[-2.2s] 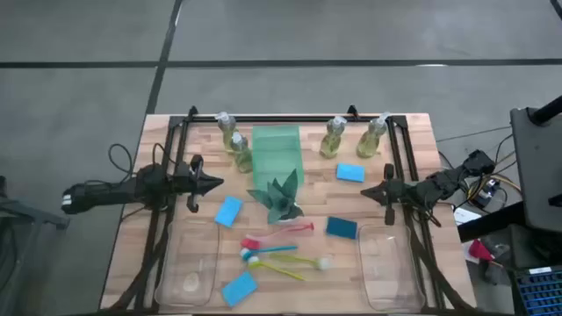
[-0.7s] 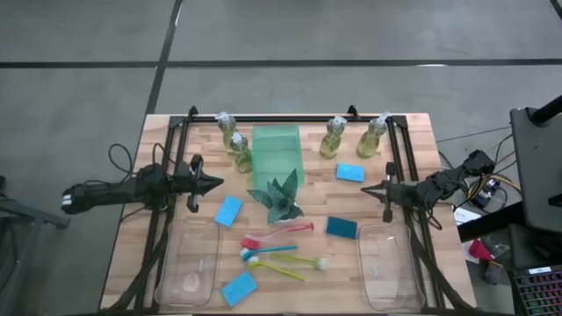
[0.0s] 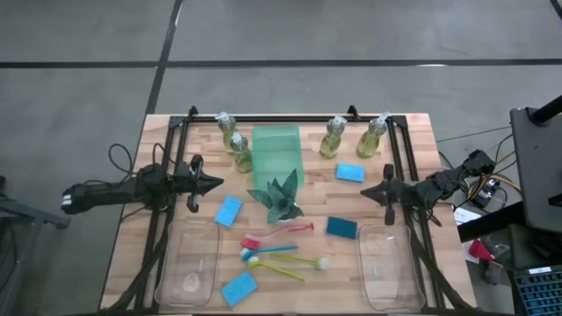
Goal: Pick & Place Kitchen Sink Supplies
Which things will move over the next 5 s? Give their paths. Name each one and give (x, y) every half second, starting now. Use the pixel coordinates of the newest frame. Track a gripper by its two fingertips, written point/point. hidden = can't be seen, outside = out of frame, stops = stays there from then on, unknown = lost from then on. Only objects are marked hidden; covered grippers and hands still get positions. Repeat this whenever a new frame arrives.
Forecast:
robot's right gripper: (360, 193)/(360, 193) (363, 175)/(363, 175) (370, 161)/(372, 158) (377, 151)/(390, 145) (378, 146)/(392, 141) (373, 144)/(389, 141) (369, 139)/(386, 136) (367, 132)/(384, 130) (365, 130)/(381, 127) stops

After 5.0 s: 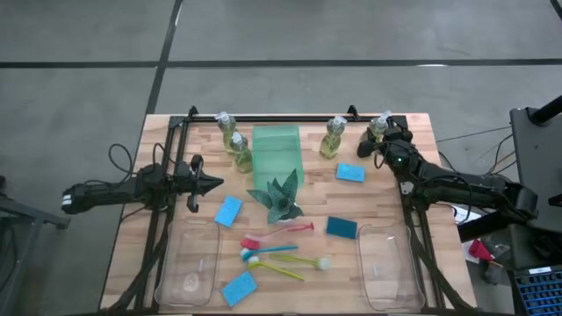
yellow-green soap bottle: (372, 136) (370, 137) (369, 153) (374, 182) (382, 210) (387, 235) (387, 257) (384, 268) (379, 271) (378, 275) (380, 278)
robot's right gripper: (367, 128)/(378, 126) (366, 128)/(377, 124) (361, 146)/(367, 138) (371, 183)/(368, 172) (383, 207)/(373, 197) (397, 238)/(382, 229) (391, 262)/(378, 251) (384, 276)/(375, 261) (379, 281)/(372, 266) (374, 282)/(369, 267) (377, 289)/(369, 269)

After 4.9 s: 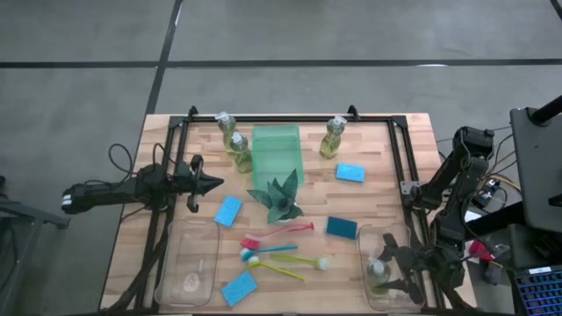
yellow-green soap bottle: (378, 277) (384, 280) (386, 285) stops
robot's right gripper: (377, 287)/(369, 269) (380, 294)/(371, 273) (385, 301)/(374, 279) (390, 293)/(377, 271) (393, 279)/(380, 254) (367, 215)/(370, 194) (354, 168)/(363, 153) (339, 148)/(355, 134) (334, 142)/(350, 131) (329, 143)/(345, 132) (326, 137)/(342, 127)

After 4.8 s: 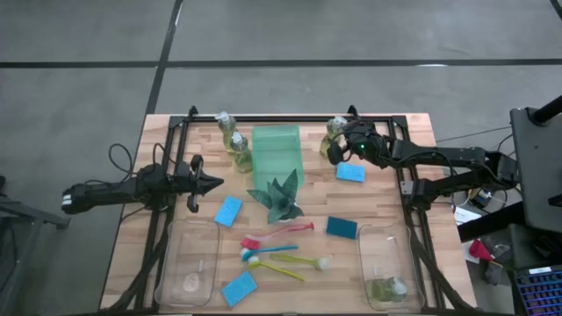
yellow-green soap bottle: (332, 139) (332, 139) (332, 138) (332, 140) (338, 154) (347, 176) (357, 198) (364, 211) (371, 222) (377, 234) (378, 246)
robot's right gripper: (327, 139)/(343, 129) (324, 135)/(338, 126) (326, 133)/(337, 126) (328, 133)/(338, 125) (338, 151)/(343, 140) (350, 177)/(350, 164) (362, 198)/(358, 184) (369, 211)/(364, 197) (371, 232)/(367, 214) (376, 242)/(377, 224) (377, 257)/(378, 239)

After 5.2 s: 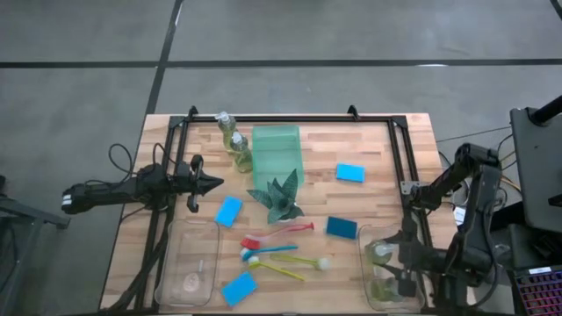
yellow-green soap bottle: (378, 252) (381, 248) (385, 243) (389, 239) stops
robot's right gripper: (374, 260)/(375, 242) (376, 253)/(380, 235) (379, 251)/(382, 233) (385, 247)/(388, 230) (388, 242)/(392, 226) (387, 236)/(392, 221) (388, 240)/(395, 223) (390, 241)/(397, 222) (391, 240)/(397, 222) (391, 238)/(396, 220) (391, 236)/(395, 216)

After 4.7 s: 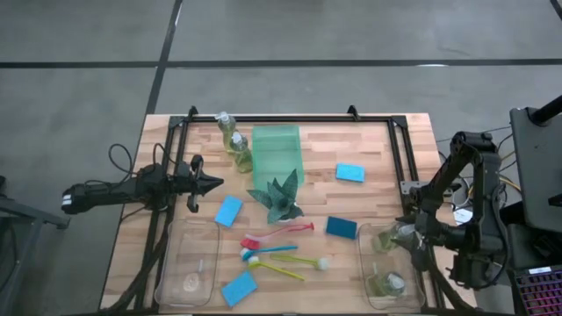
robot's right gripper: (391, 238)/(395, 219) (392, 235)/(395, 215) (392, 228)/(393, 207) (396, 217)/(394, 194) (395, 205)/(396, 184) (382, 177)/(389, 161) (371, 169)/(380, 157) (364, 186)/(371, 175) (361, 209)/(367, 197) (381, 239)/(390, 226) (387, 241)/(394, 227)

